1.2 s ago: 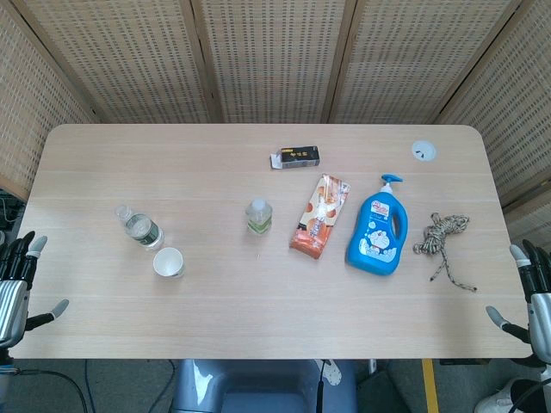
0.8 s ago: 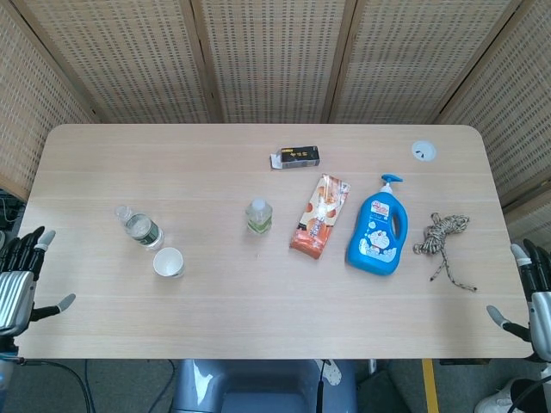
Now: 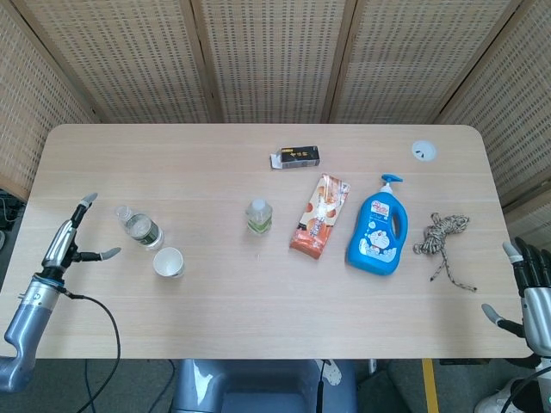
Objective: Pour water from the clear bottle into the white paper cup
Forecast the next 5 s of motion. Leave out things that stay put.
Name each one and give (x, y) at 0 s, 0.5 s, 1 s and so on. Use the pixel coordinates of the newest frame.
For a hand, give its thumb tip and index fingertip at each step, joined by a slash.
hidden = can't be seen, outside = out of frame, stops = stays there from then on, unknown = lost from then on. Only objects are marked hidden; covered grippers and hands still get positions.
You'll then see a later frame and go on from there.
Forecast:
clear water bottle: (142, 229) (142, 229) (142, 229) (142, 229) (138, 224) (131, 217) (111, 211) (92, 235) (110, 242) stops
left robot hand: (120, 250)/(96, 194) (137, 240)/(112, 192) (153, 237)/(129, 191) (158, 235)/(137, 192) (154, 228)/(152, 211) (148, 221)/(147, 211) (128, 217)/(127, 203) (103, 246)/(102, 220) (114, 255)/(117, 227) (116, 256)/(125, 230) (115, 258)/(126, 231)

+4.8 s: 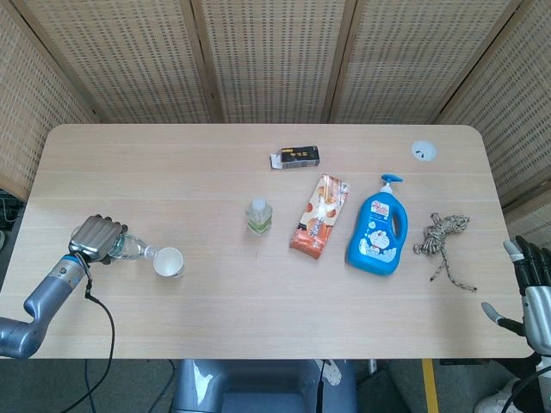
clear water bottle: (114, 244) (111, 244) (111, 242) (122, 238) (129, 216) (136, 205) (145, 213) (152, 218) (155, 222) stops
left robot hand: (115, 257)/(126, 231) (114, 258)/(127, 231) (114, 256)/(125, 229) (125, 251)/(131, 223) (142, 226)/(141, 204) (153, 211)/(151, 199) (162, 215)/(160, 205) (168, 220)/(166, 210) (170, 226)/(160, 200) (163, 234)/(142, 190) (153, 240)/(136, 192)

